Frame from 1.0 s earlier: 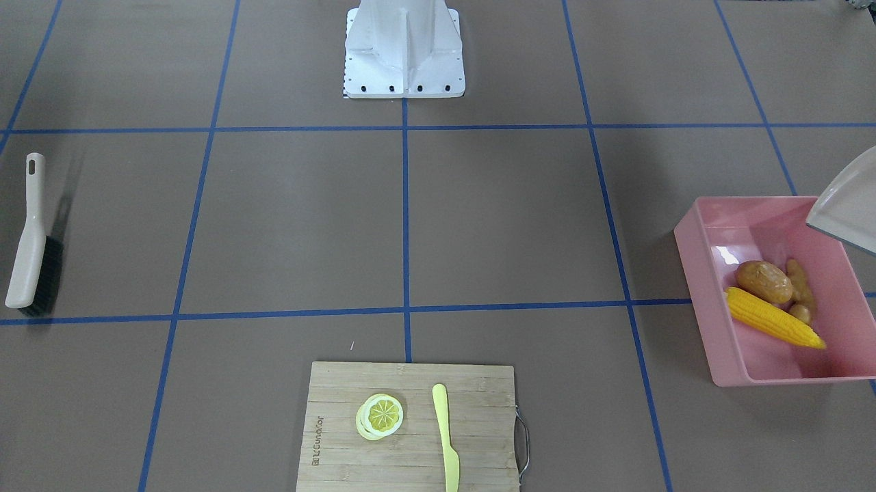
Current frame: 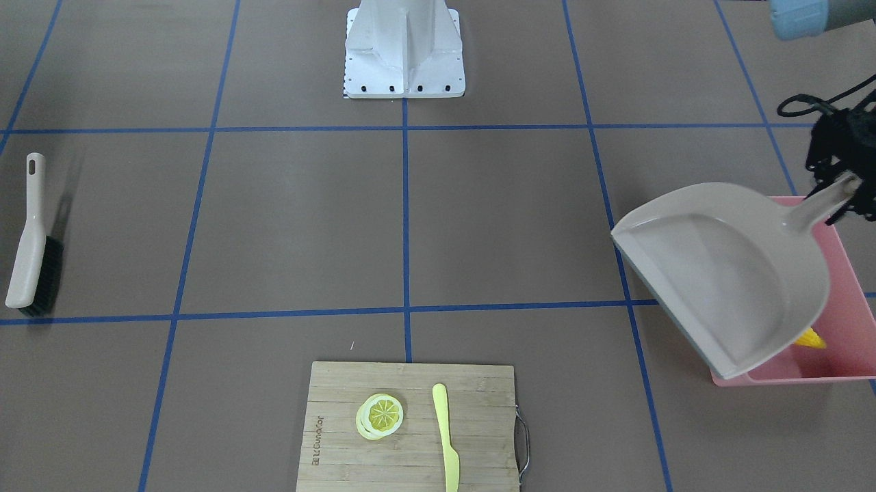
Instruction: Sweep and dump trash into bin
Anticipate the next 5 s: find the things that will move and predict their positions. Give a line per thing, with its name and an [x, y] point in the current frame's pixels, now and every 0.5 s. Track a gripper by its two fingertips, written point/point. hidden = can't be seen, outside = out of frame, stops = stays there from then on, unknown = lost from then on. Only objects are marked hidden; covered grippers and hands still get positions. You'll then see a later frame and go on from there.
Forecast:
beige dustpan: [732, 271] [630, 246] [557, 230] [541, 231] [538, 235] stops
robot's left gripper: [839, 217]/[818, 200] [686, 221]/[677, 203] [625, 229]/[621, 212] [605, 241]/[602, 225] [597, 242]/[595, 226] [599, 252]/[595, 221] [634, 267]/[618, 220] [718, 257]/[664, 217] [805, 244]/[736, 231] outside/[824, 188] outside

